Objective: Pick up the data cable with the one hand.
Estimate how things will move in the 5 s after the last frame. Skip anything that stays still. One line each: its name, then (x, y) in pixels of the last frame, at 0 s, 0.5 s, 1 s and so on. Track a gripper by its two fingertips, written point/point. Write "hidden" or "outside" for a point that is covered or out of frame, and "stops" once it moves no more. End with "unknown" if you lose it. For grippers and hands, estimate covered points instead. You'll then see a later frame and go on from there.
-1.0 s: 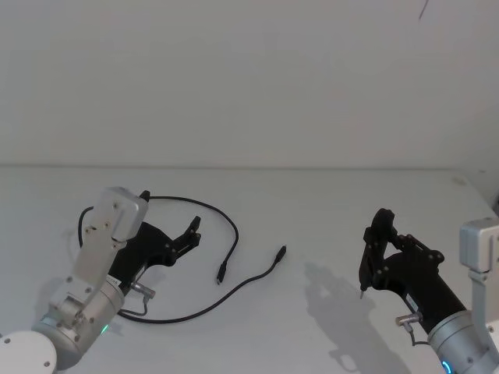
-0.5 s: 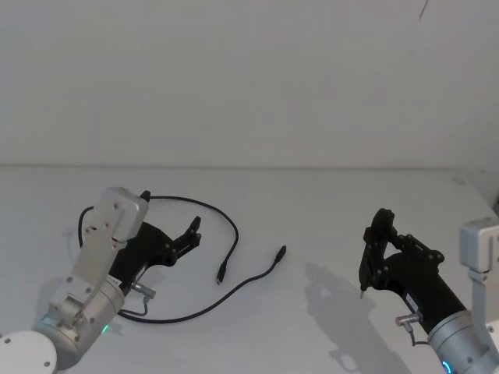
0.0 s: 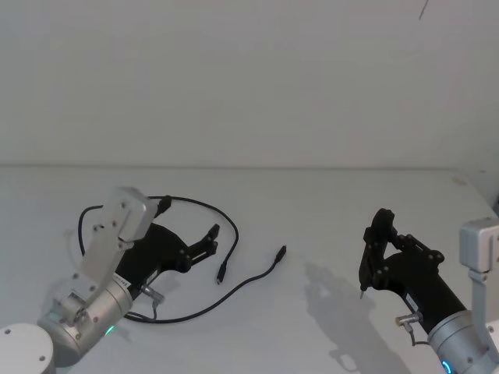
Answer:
black glue gun: (375, 248) (375, 248) (375, 246) (375, 245) (375, 245) (375, 248) (374, 246) (366, 239) (342, 215) (323, 197) (324, 198)
left gripper: (168, 197)/(217, 226) (204, 224)/(246, 258) (220, 249)/(254, 282) (236, 274)/(261, 305) (243, 272)/(256, 288) (243, 280)/(247, 286) (243, 273)/(246, 280) (248, 269)/(249, 276) stops
right gripper: (373, 229)/(388, 224) (373, 229)/(388, 224) (373, 227)/(388, 222) (373, 225)/(388, 220) (373, 226)/(388, 221) (373, 229)/(388, 224) (371, 228)/(387, 222) (365, 220)/(380, 215) (340, 196)/(356, 190) (321, 179)/(338, 173) (323, 180)/(339, 175)

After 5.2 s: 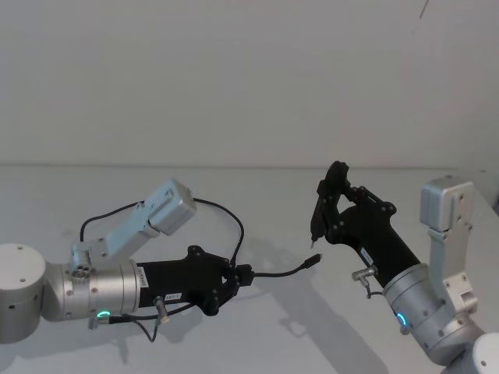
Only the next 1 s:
black glue gun: (327, 200) (332, 206) (334, 212)
right gripper: (326, 182)/(342, 177) (331, 189)/(346, 184) (332, 196)/(349, 190)

